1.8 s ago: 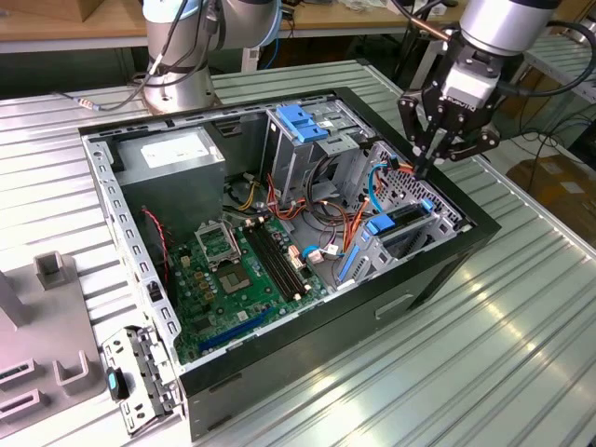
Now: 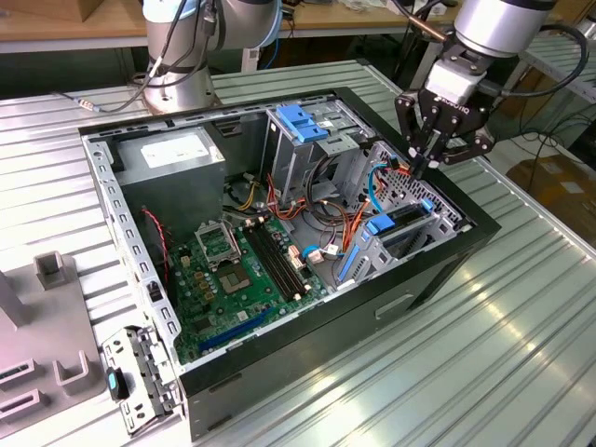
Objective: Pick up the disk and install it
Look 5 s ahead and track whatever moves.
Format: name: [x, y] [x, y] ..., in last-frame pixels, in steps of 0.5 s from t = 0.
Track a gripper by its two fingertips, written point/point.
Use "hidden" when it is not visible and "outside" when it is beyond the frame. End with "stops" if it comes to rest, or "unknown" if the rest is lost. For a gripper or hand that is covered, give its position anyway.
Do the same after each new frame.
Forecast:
black SATA power connector with colored wires: [413, 178] [411, 179] [410, 181] [410, 182] [408, 184] [409, 190] [410, 198] [411, 201] stops
gripper: [415, 170]/[419, 172] [412, 171]/[417, 174] [412, 172]/[416, 175] [412, 173]/[416, 176] [411, 174]/[415, 177] [414, 192]/[418, 195] [414, 193]/[418, 197] stops

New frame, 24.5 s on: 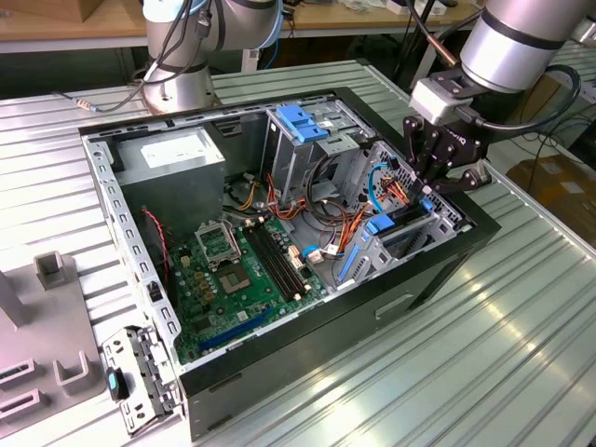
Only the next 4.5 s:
gripper: [416, 195]/[417, 196] [414, 196]/[414, 196] [419, 186]/[419, 187] [421, 182]/[421, 182] [418, 181]/[418, 182] [418, 179]/[418, 179] [418, 174]/[419, 174] [417, 171]/[417, 171] [413, 171]/[413, 171] [409, 169]/[409, 170]

